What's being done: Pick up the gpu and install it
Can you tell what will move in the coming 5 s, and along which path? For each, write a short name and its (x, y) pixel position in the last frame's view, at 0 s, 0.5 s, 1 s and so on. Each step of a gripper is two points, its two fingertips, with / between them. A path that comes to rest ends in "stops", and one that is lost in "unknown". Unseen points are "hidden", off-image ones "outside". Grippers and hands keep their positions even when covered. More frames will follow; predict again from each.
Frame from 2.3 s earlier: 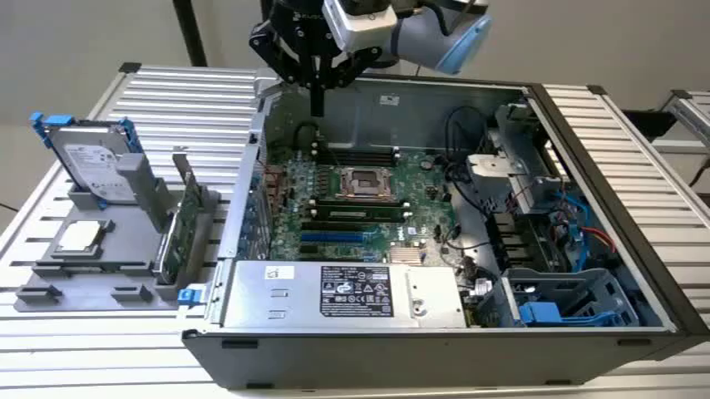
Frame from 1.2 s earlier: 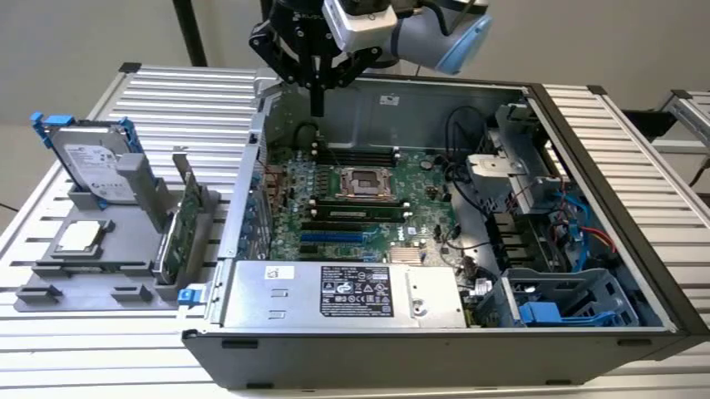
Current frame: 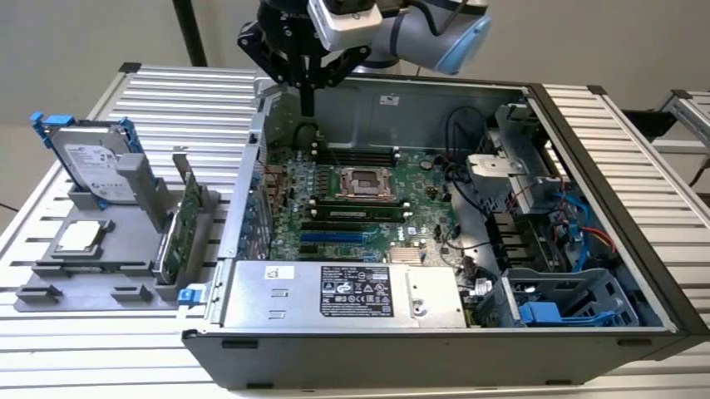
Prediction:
gripper: (310, 113)/(310, 113) (305, 113)/(305, 113) (302, 113)/(302, 113) (299, 113)/(299, 113) (296, 113)/(296, 113) (294, 113)/(294, 113) (291, 113)/(291, 113) (289, 113)/(289, 113) (286, 113)/(286, 113) stops

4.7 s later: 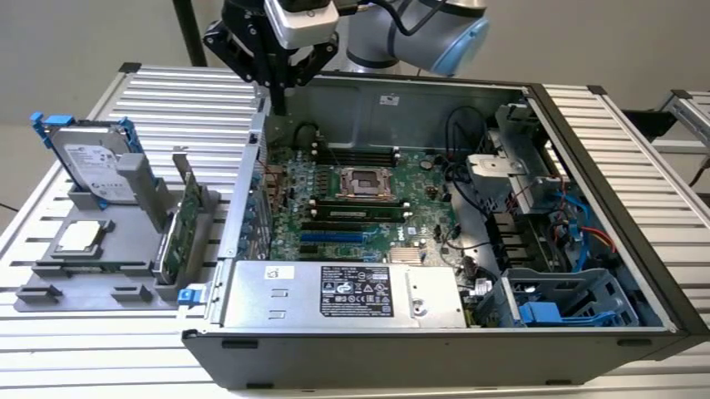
gripper: (282, 113)/(282, 113) (279, 112)/(279, 112) (275, 112)/(275, 112) (269, 112)/(269, 112) (262, 112)/(262, 112) (254, 112)/(254, 112) (246, 112)/(246, 112) (239, 111)/(239, 111) (232, 111)/(232, 111) (225, 111)/(225, 111) (218, 111)/(218, 111)

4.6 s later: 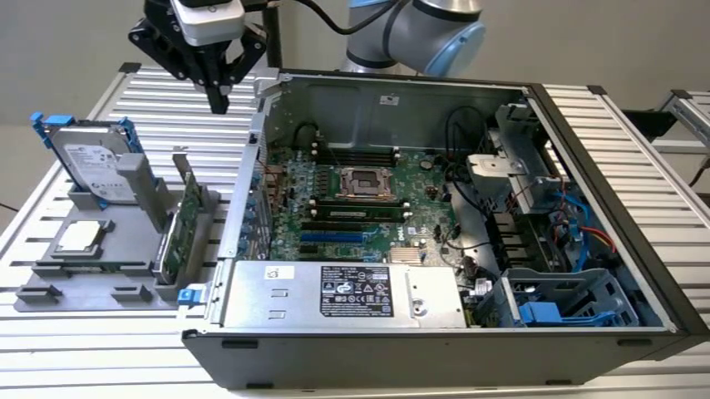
gripper: (224, 111)/(224, 111) (217, 111)/(217, 111) (211, 111)/(211, 111) (208, 111)/(208, 111) (204, 111)/(204, 111) (200, 111)/(200, 111) (196, 111)/(196, 111) (191, 111)/(191, 111) (186, 111)/(186, 111) (180, 111)/(180, 111) (174, 111)/(174, 111)

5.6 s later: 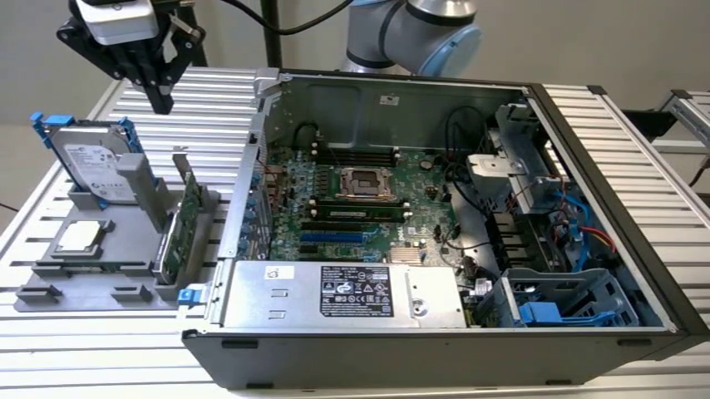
gripper: (168, 111)/(168, 111) (162, 111)/(162, 111) (157, 111)/(157, 111) (151, 111)/(151, 111) (145, 111)/(145, 111) (144, 111)/(144, 111) (144, 111)/(144, 111) (144, 111)/(144, 111) (144, 112)/(144, 112) (143, 115)/(143, 115) (141, 119)/(141, 119)

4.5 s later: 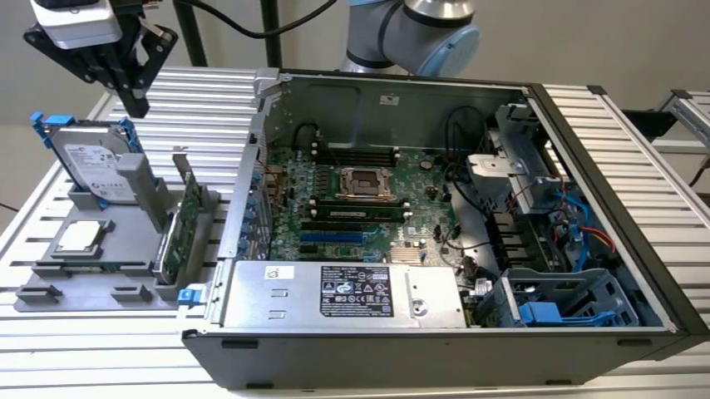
gripper: (143, 115)/(143, 115) (141, 119)/(141, 119) (140, 123)/(140, 123) (138, 126)/(138, 126) (137, 128)/(137, 128) (136, 130)/(136, 130) (135, 131)/(135, 131) (134, 133)/(134, 133) stops

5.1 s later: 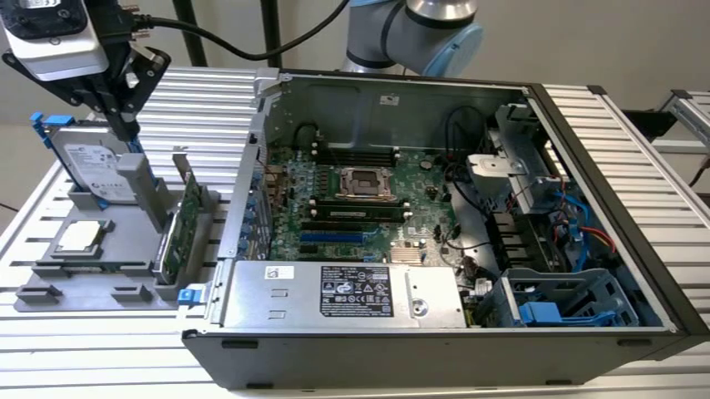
gripper: (133, 137)/(133, 137) (132, 140)/(132, 140) (133, 142)/(133, 142) (135, 144)/(135, 144) (136, 145)/(136, 145) (136, 145)/(136, 145) (174, 138)/(86, 132) (174, 139)/(86, 132) (174, 139)/(86, 132) (175, 140)/(86, 133) (177, 145)/(90, 138)

